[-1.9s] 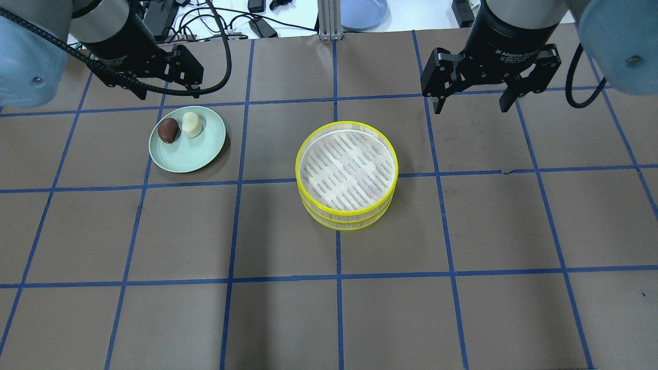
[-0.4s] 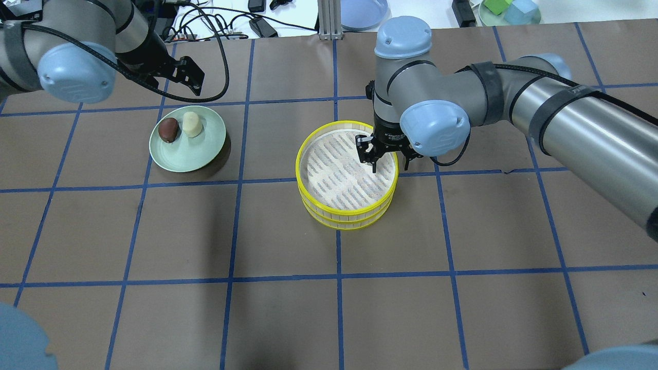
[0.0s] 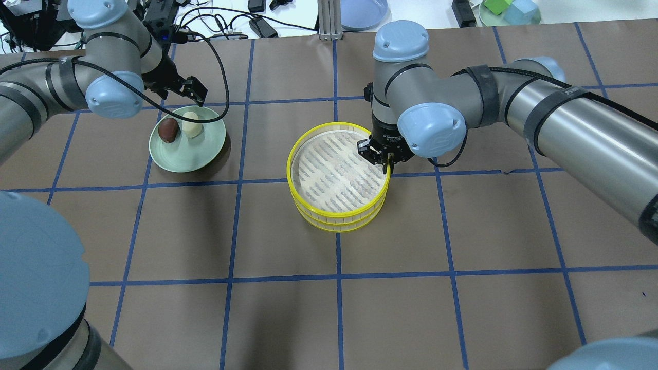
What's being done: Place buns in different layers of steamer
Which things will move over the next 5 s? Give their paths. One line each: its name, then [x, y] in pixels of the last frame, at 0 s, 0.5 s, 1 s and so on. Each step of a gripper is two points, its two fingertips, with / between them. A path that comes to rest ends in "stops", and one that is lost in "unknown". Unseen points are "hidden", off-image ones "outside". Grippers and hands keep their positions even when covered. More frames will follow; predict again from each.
yellow-rimmed steamer tray: [338, 172] [356, 153] [431, 138] [466, 148] [486, 155] [485, 159] [483, 161] [470, 150] [398, 152] [349, 168] [341, 172]
white bun: [191, 124] [191, 124] [193, 124] [223, 118] [268, 122] [313, 150] [338, 166] [317, 169] [311, 169] hidden hidden
robot's left gripper: [168, 97]/[202, 103] [177, 116]/[206, 121] [191, 123]/[198, 124] [199, 109]/[203, 109] [270, 114]/[272, 114] [327, 148]/[329, 147] [327, 164]/[350, 156] [314, 162]/[351, 150] [241, 133]/[277, 128] [167, 109]/[202, 118] [156, 106]/[187, 120]
robot's right gripper: [384, 172]/[391, 171] [402, 152]/[406, 152] [495, 139]/[500, 139] [548, 144]/[554, 144] [549, 147]/[555, 146] [549, 150]/[554, 149] [547, 155]/[552, 154] [532, 142]/[537, 141] [450, 144]/[454, 144] [397, 165]/[401, 165] [386, 171]/[390, 171]

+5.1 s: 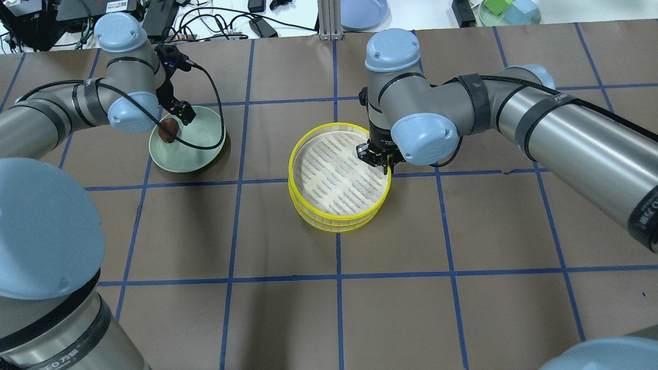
brown bun: [168, 129] [166, 129] [165, 128] [184, 125] [221, 125] [265, 129] [306, 144] [326, 153] [336, 158] [339, 163] [339, 166]
robot's left gripper: [158, 108]/[187, 122] [160, 119]/[180, 129] [164, 124]/[168, 126] [181, 118]/[185, 118] [214, 116]/[217, 115] [262, 125]/[265, 124] [307, 139]/[310, 137] [314, 155]/[327, 144] [300, 155]/[331, 126] [243, 132]/[281, 114] [173, 101]/[215, 92]

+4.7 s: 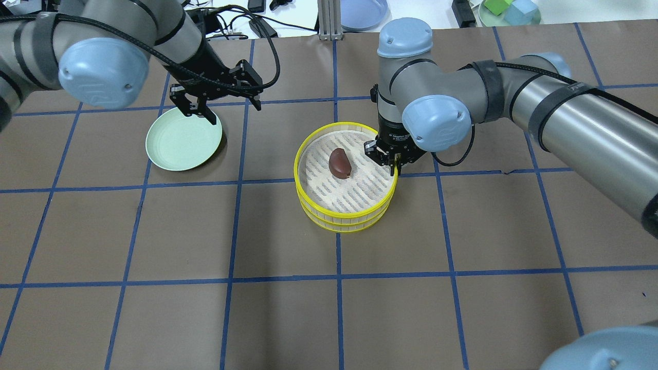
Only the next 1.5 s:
robot's left gripper: [217, 121]/[257, 107] [142, 94]/[188, 88] [108, 92]/[159, 92] [107, 95]/[159, 94]
robot's right gripper: [393, 174]/[397, 174] [394, 178]/[397, 177] [385, 170]/[408, 168] [400, 136]/[456, 133]

